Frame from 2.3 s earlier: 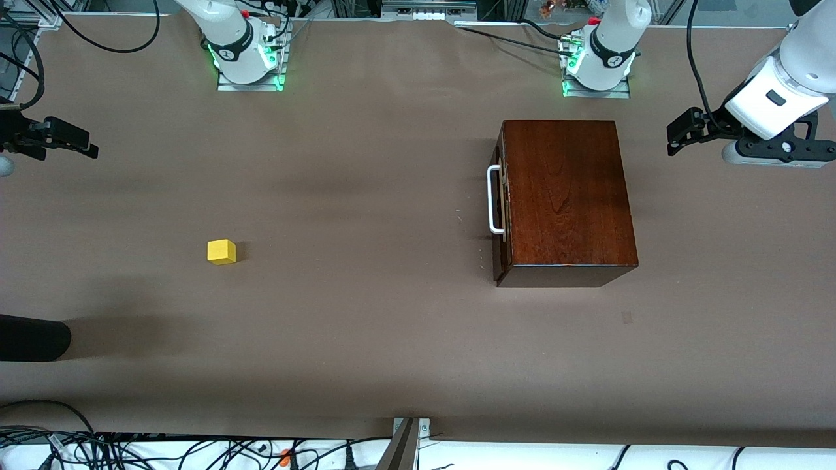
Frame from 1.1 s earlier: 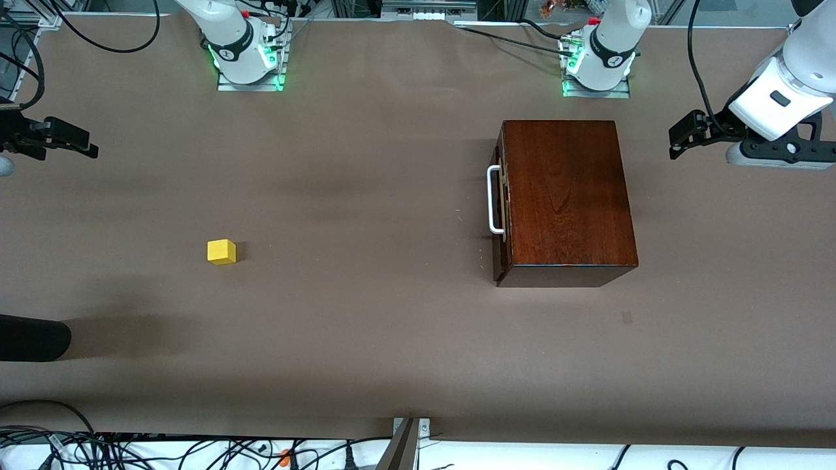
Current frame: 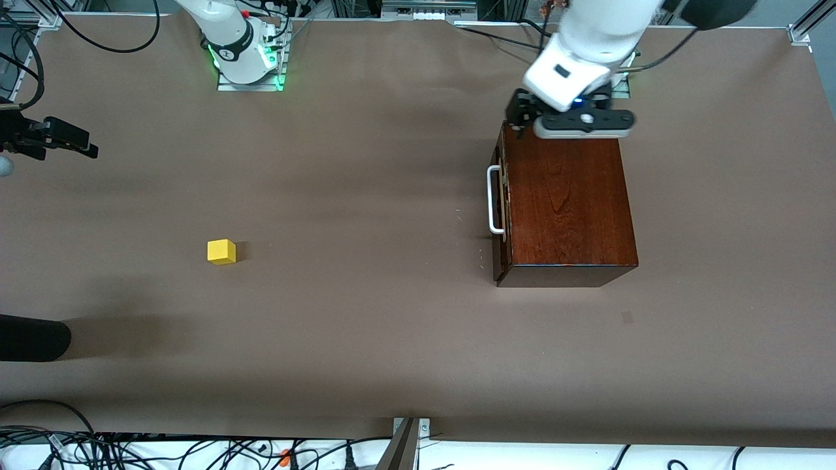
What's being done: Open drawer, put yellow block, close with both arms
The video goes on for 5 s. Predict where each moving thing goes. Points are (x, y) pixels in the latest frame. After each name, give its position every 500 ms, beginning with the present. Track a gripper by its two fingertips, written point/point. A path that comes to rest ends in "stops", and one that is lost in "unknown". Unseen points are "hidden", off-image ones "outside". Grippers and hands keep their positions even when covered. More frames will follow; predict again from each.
wooden drawer with white handle: (549, 202) (549, 202) (549, 202) (549, 202) (549, 202) (548, 202) (543, 202) (539, 202) (532, 202) (520, 202) (504, 202)
robot's left gripper: (518, 134)/(569, 134) (467, 137)/(513, 135) (457, 173)/(498, 171) (456, 187)/(494, 185) (458, 195)/(495, 194) (457, 200)/(493, 199) (454, 201)/(490, 199) (449, 202)/(485, 199) (438, 203)/(474, 199) (427, 202)/(462, 199) (412, 203)/(447, 199)
robot's right gripper: (46, 155)/(94, 153) (46, 155)/(94, 153) (46, 155)/(94, 153) (46, 155)/(94, 153) (46, 155)/(94, 153) (46, 155)/(94, 153) (46, 155)/(94, 153) (46, 155)/(94, 153) (45, 155)/(94, 153) (45, 155)/(93, 154) (65, 174)/(109, 173)

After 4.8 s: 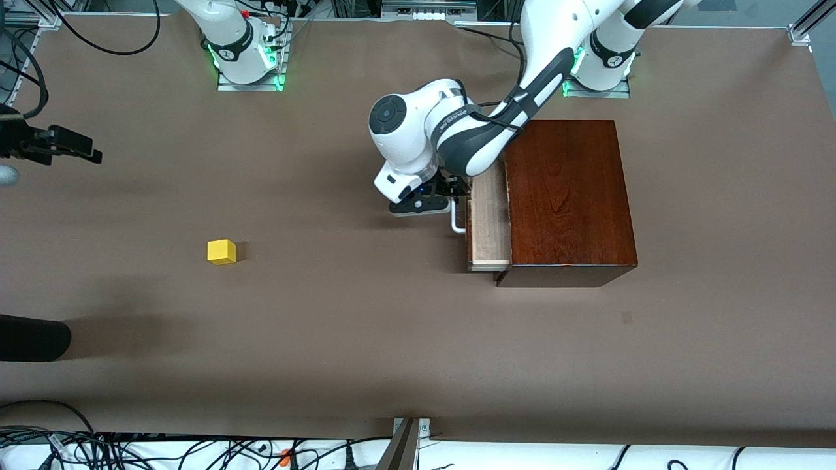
yellow block: (222, 252) (222, 252) (222, 252) (222, 252) (222, 252) (222, 252) (221, 250) (227, 238) (294, 208) (382, 180) (436, 167)
wooden drawer with white handle: (513, 202) (494, 202) (478, 202) stops
robot's left gripper: (419, 202)/(454, 199) (401, 202)/(436, 199) (383, 202)/(419, 200) (372, 196)/(410, 193) (431, 182)/(477, 179) (517, 204)/(565, 199) (592, 215)/(641, 213) (663, 184)/(716, 187) (686, 169)/(739, 172) stops
robot's right gripper: (53, 160)/(99, 159) (82, 199)/(124, 198) (155, 242)/(194, 239) (181, 258)/(216, 257) (203, 253)/(237, 254) (205, 251)/(239, 250) (215, 255)/(235, 254) (209, 238)/(232, 238) (283, 205)/(304, 214) (376, 173)/(392, 190) (437, 154)/(447, 173)

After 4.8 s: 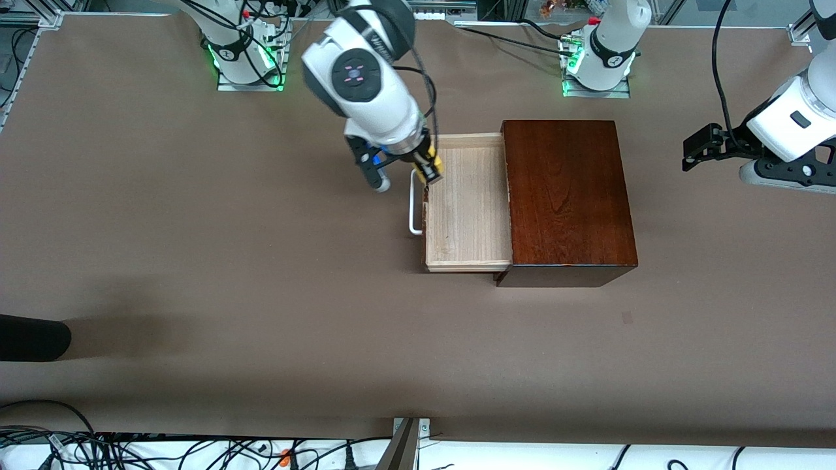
yellow block: (428, 166) (451, 170) (452, 175) (447, 180) stops
robot's left gripper: (685, 166)/(739, 173) (685, 166)/(739, 173) (685, 166)/(739, 173) (685, 166)/(739, 173) (685, 166)/(739, 173) (688, 166)/(742, 173) (687, 165)/(742, 173) (664, 158)/(720, 170) (552, 139)/(600, 164) (442, 131)/(473, 165) (413, 144)/(422, 181)
robot's right gripper: (424, 156)/(435, 175) (449, 159)/(458, 177) (452, 164)/(459, 183) (448, 171)/(454, 191) (445, 161)/(455, 195) (389, 161)/(405, 198) (289, 183)/(316, 217) (167, 206)/(208, 226) (69, 201)/(117, 201) (47, 174)/(98, 171) (45, 173)/(94, 169)

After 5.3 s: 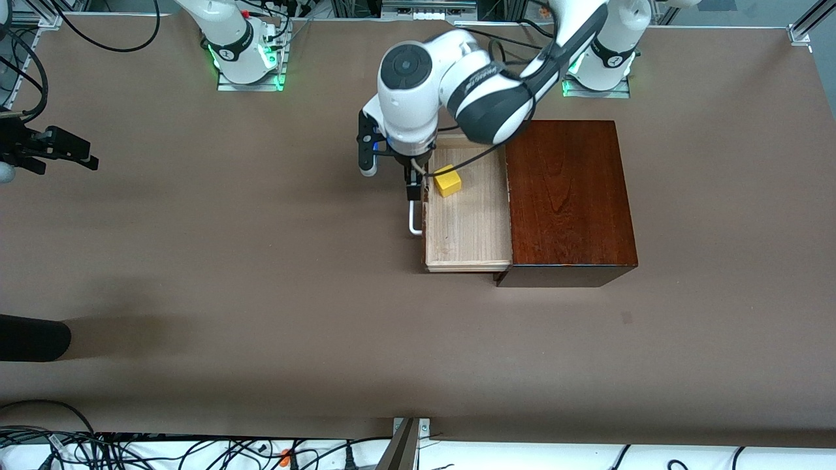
yellow block: (447, 180) (447, 180) (447, 180) (457, 180) (476, 180) hidden hidden hidden hidden hidden hidden
wooden drawer with white handle: (472, 202) (472, 202) (472, 202) (482, 202) (503, 202) (519, 202) (533, 202) (547, 202) stops
robot's left gripper: (413, 157)/(414, 195) (406, 167)/(402, 201) (417, 178)/(413, 212) (428, 179)/(425, 214) (453, 187)/(454, 223) (460, 186)/(462, 222) (482, 186)/(484, 222) (493, 183)/(495, 219) (499, 183)/(503, 219) (458, 173)/(482, 201) (493, 162)/(535, 185)

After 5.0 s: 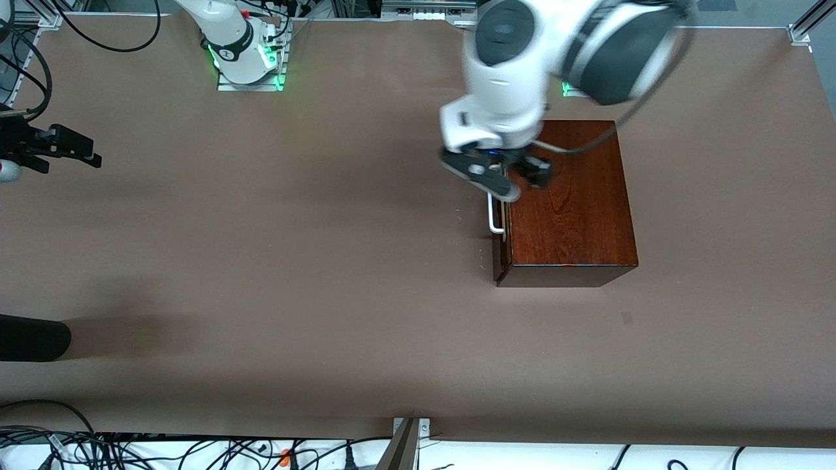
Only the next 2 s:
robot's left gripper: (490, 162)/(532, 185) (577, 176)/(630, 189) (646, 183)/(700, 184) (670, 161)/(724, 163) (679, 156)/(731, 157)

